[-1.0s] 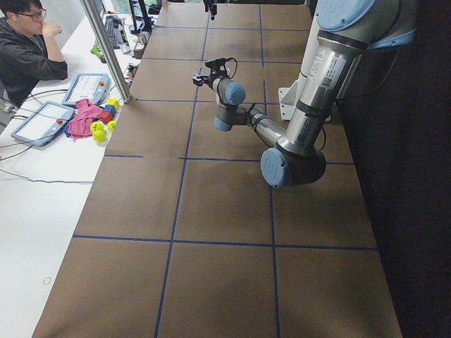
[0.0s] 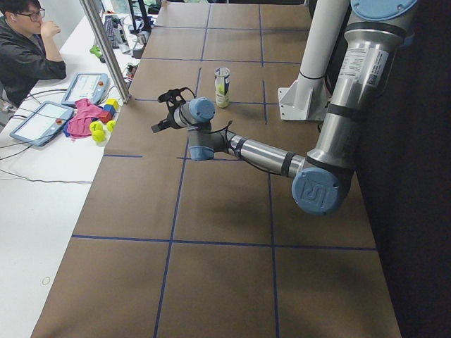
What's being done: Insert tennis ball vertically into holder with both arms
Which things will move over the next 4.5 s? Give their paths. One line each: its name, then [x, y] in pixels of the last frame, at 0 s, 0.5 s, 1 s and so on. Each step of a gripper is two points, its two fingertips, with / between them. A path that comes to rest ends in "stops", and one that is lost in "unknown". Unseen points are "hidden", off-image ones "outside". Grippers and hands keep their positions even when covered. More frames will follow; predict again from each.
robot's left gripper: [156, 129]/[173, 121] [152, 172]/[166, 157] [169, 217]/[180, 197] [182, 236]/[190, 213] [197, 248]/[202, 224] [200, 250]/[205, 225] [204, 244]/[211, 220] [210, 242]/[216, 218] stops

